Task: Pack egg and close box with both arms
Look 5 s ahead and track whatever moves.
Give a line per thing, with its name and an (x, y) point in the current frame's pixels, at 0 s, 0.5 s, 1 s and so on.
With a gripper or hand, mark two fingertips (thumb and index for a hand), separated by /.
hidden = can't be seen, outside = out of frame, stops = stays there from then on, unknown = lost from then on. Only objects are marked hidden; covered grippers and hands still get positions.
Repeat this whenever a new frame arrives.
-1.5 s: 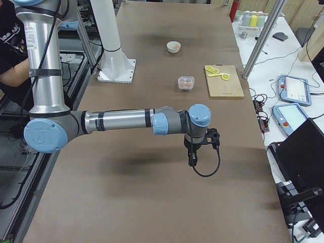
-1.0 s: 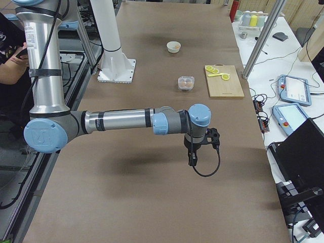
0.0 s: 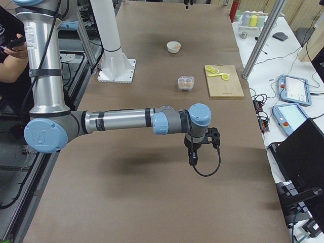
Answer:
robot's left gripper: (190, 6)/(186, 9) (188, 17)/(183, 20) (186, 26)/(181, 30) (182, 34)/(177, 38) (178, 39)/(174, 43) (175, 42)/(171, 45) (174, 44)/(170, 47) (173, 45)/(170, 48) (173, 45)/(170, 48) (174, 45)/(171, 48) (177, 45)/(174, 48)

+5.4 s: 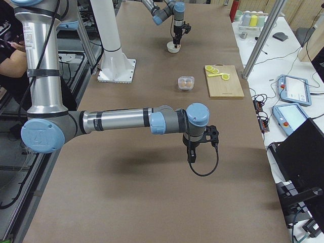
person's hand: (19, 42)/(11, 44) (17, 42)/(11, 49) (15, 42)/(10, 54) (13, 42)/(9, 56) stops

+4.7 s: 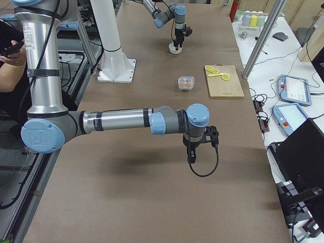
brown egg: (179, 49) (179, 49) (178, 49) (178, 48) (178, 48) (177, 46) (180, 45) (186, 45) (193, 46) (194, 51) (194, 57)
robot's left gripper: (179, 48)/(176, 51) (179, 49)/(175, 52) (178, 49)/(174, 52) (177, 50)/(174, 53) (176, 50)/(173, 53) (175, 48)/(172, 51) (178, 44)/(175, 46) (184, 43)/(181, 45) (190, 47)/(188, 48) (195, 56)/(193, 57) (195, 61)/(193, 62)

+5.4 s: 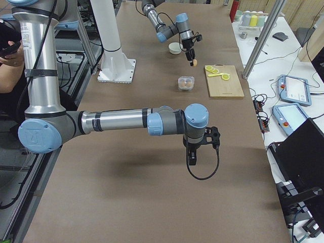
brown egg: (194, 62) (192, 66) (190, 68) (188, 70) (187, 71) hidden hidden hidden hidden hidden hidden
robot's left gripper: (193, 65)/(191, 67) (191, 69)/(189, 71) (188, 71)/(186, 73) (187, 73)/(184, 75) (186, 74)/(184, 76) (187, 73)/(184, 76) (187, 72)/(184, 75) (190, 66)/(187, 69) (198, 43)/(195, 44) (202, 22)/(198, 23) (201, 12)/(197, 14)
robot's right gripper: (190, 144)/(191, 162) (193, 137)/(196, 154) (193, 126)/(197, 143) (191, 120)/(196, 135) (189, 113)/(195, 127) (189, 110)/(195, 123) (188, 107)/(195, 120) (186, 99)/(194, 111) (186, 90)/(196, 100) (185, 86)/(193, 92) (185, 86)/(191, 89)

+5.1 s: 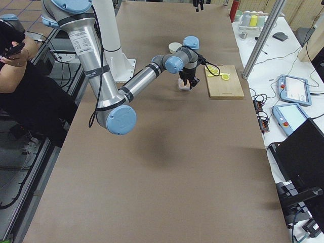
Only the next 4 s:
robot's left gripper: (201, 12)/(197, 13) (200, 11)/(196, 13) (199, 11)/(195, 13) (199, 11)/(194, 13) (198, 11)/(194, 13) (197, 9)/(192, 11) (192, 4)/(189, 6) outside/(186, 1) outside/(185, 2)
robot's right gripper: (186, 86)/(191, 89) (186, 87)/(190, 90) (184, 85)/(188, 87) (184, 81)/(188, 83) (181, 77)/(185, 79) (184, 76)/(192, 79) (194, 84)/(205, 91) (203, 98)/(212, 109) (206, 120)/(212, 133)

